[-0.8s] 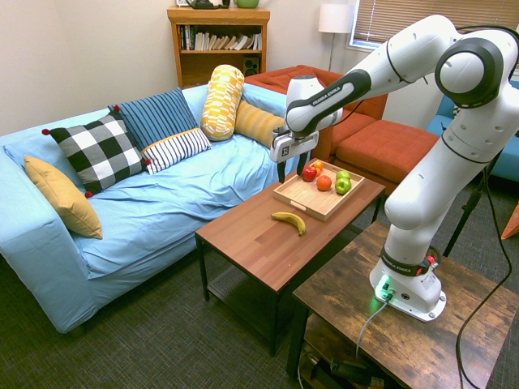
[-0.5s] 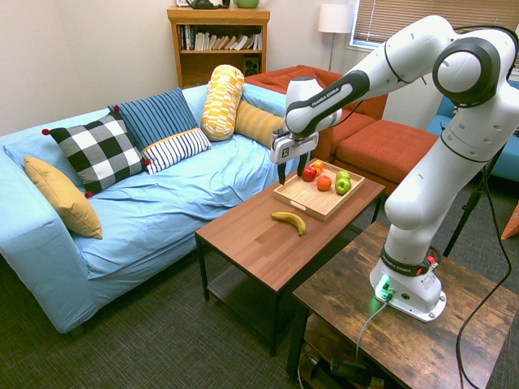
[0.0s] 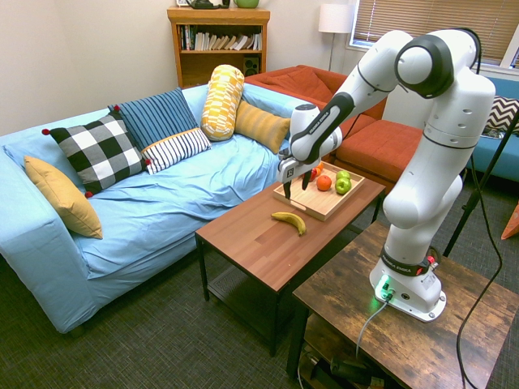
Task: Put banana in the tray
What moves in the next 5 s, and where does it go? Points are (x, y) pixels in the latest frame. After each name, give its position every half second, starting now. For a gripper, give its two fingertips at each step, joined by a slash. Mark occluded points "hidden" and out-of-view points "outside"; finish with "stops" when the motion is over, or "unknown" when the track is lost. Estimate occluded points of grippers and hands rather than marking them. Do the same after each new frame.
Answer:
yellow banana: (291, 220) (291, 220) (291, 220) (291, 220) (292, 220) (289, 217) (289, 201) (295, 182) (306, 184) (310, 192) (311, 195)
robot gripper: (288, 199)/(304, 190) (285, 208)/(302, 199) (283, 217)/(299, 209) (282, 224)/(298, 216) (286, 223)/(298, 217) (287, 220)/(295, 214) (287, 204)/(294, 199) (294, 184)/(301, 179) (305, 187)/(312, 182) (309, 195)/(316, 190) (309, 197)/(316, 193)

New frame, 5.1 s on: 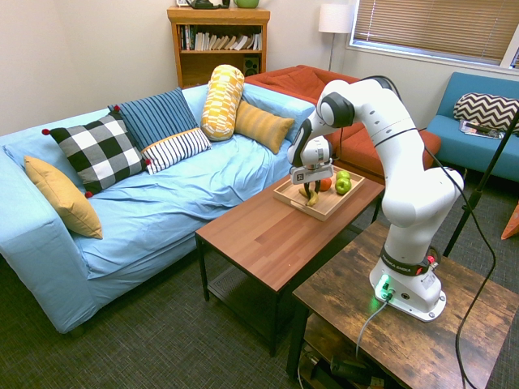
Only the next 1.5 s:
robot gripper: (309, 198)/(316, 194) (305, 201)/(318, 195) (305, 197)/(322, 192) (309, 186)/(326, 181)

